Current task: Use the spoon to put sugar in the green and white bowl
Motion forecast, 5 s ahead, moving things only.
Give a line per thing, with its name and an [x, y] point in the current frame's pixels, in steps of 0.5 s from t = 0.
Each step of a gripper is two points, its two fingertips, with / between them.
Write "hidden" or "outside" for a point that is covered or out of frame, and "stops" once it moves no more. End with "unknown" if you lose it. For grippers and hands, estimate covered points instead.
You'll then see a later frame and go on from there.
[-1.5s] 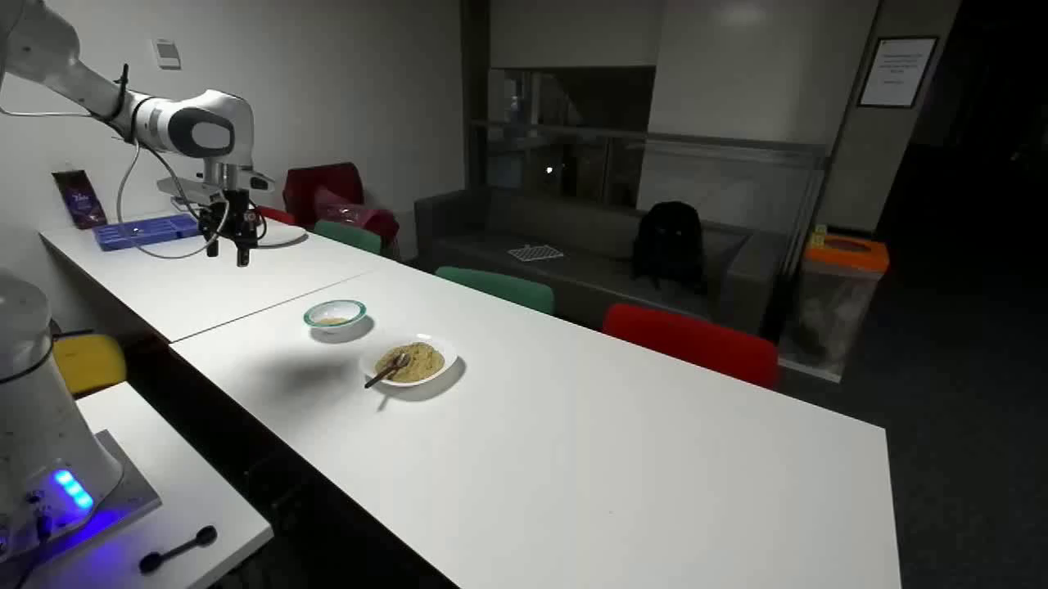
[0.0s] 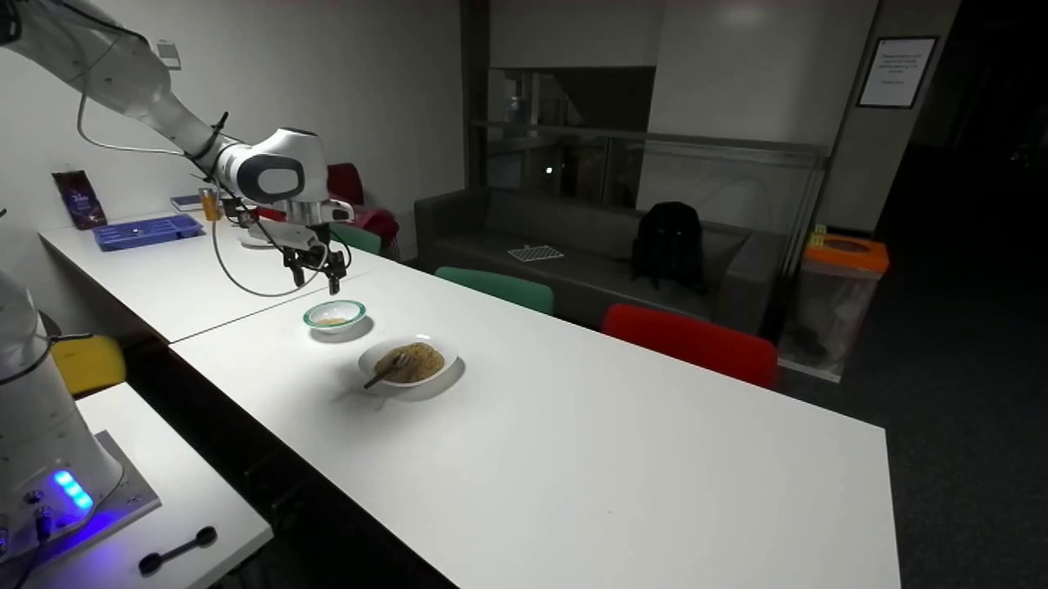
gripper: [334, 294]/[303, 286] [344, 298]/[312, 289] [346, 311]/[307, 305] [369, 334]/[329, 330] [384, 351]/[344, 347] [389, 342]/[350, 343] [391, 345]/[353, 348] [394, 353]/[357, 354] [394, 364]/[357, 361] [389, 372]/[353, 367] [387, 374]/[350, 369]

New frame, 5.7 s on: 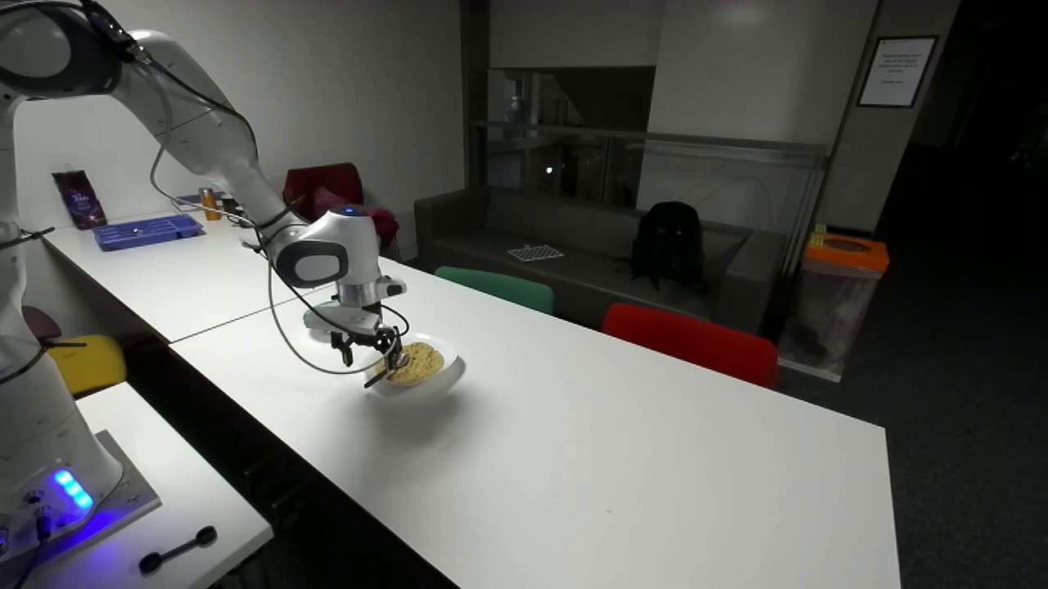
gripper: [389, 370]/[352, 366] [389, 373]/[352, 368] [393, 374]/[356, 370] [398, 379]/[362, 375] [402, 378]/[366, 374] [397, 378]/[379, 376] [392, 378]/[387, 378] [393, 377]/[388, 377] [396, 374]/[391, 374] stops

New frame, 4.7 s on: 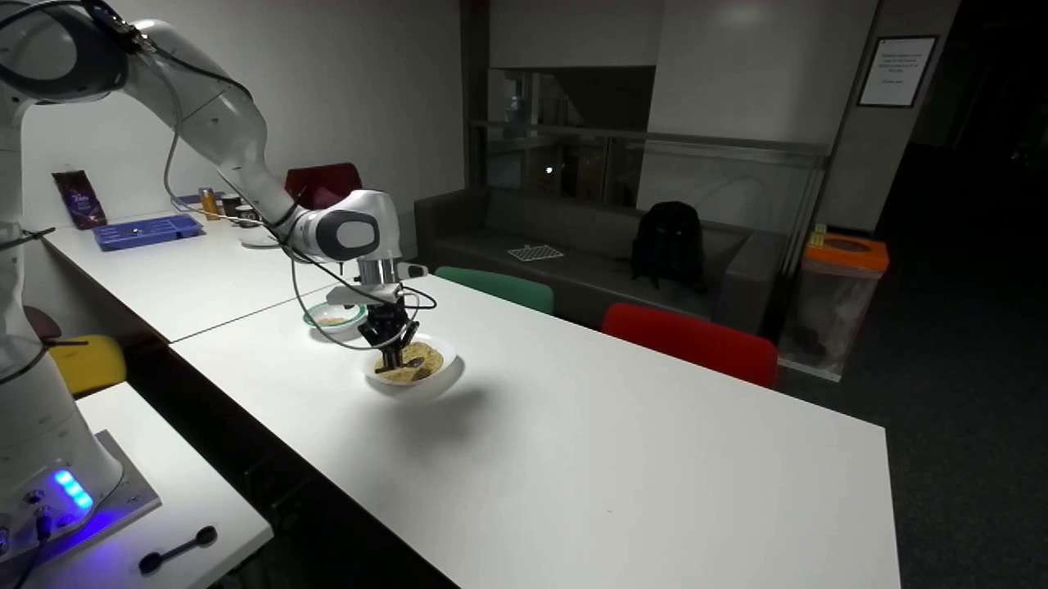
metal spoon with black handle: [399, 366] [392, 366] [383, 365] [378, 362] [380, 363] [380, 364] [381, 364] [382, 365] stops
gripper: [397, 369]/[393, 369] [391, 368]/[386, 368] [383, 365]/[378, 366] [378, 360]/[373, 361] [382, 363]/[377, 364] [387, 367]/[382, 368] [383, 368]/[378, 368] [381, 366]/[377, 365] stops

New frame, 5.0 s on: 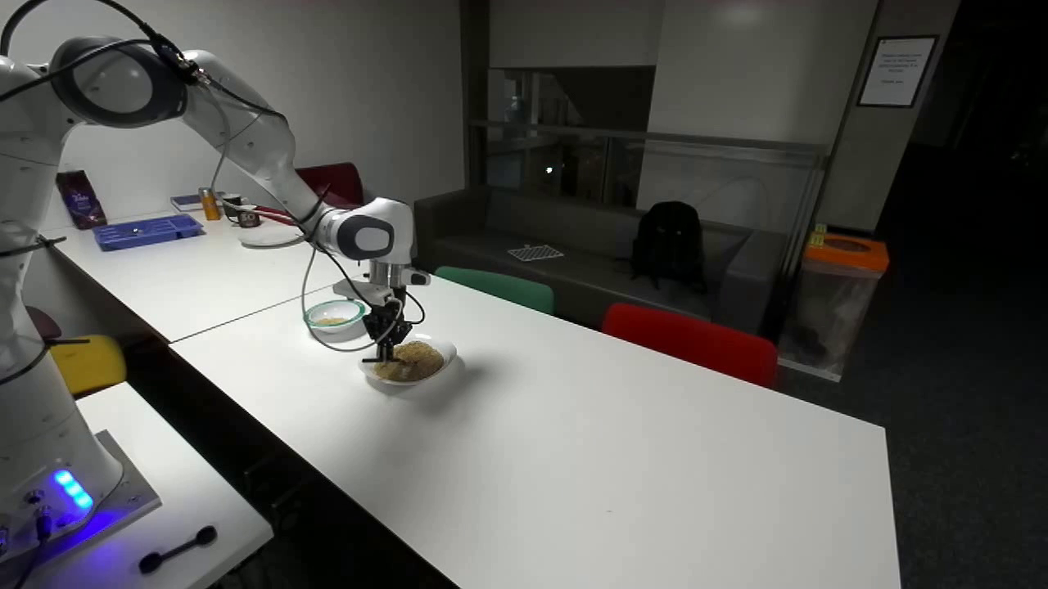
metal spoon with black handle: [390, 362] [390, 361] [388, 357] [383, 344] [384, 330] [381, 327] [377, 323] stops
gripper: [387, 362]/[384, 361] [388, 364]/[385, 363] [384, 360]/[380, 359] [379, 350]/[376, 348] [379, 336]/[375, 335] [375, 334]/[371, 333] [370, 331]/[366, 330] [367, 329]/[363, 328] stops

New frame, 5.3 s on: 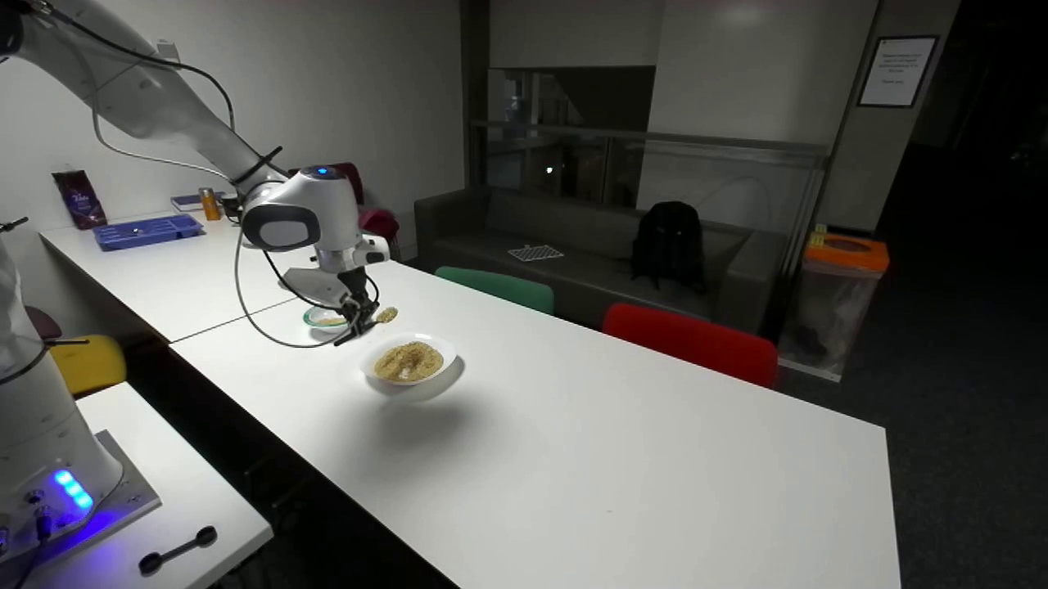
metal spoon with black handle: [368, 326] [367, 326] [365, 326] [363, 326] [360, 326] [353, 328] [345, 324] [342, 320] [340, 314] [336, 310] [332, 308]
gripper: [361, 335]/[357, 333] [361, 335]/[356, 334] [359, 334]/[355, 333] [362, 334]/[358, 333] [355, 333]/[351, 332] [349, 335]/[344, 334] [340, 328]/[336, 328] [339, 324]/[335, 324] [339, 319]/[334, 319] [334, 313]/[329, 313] [331, 311]/[326, 311]

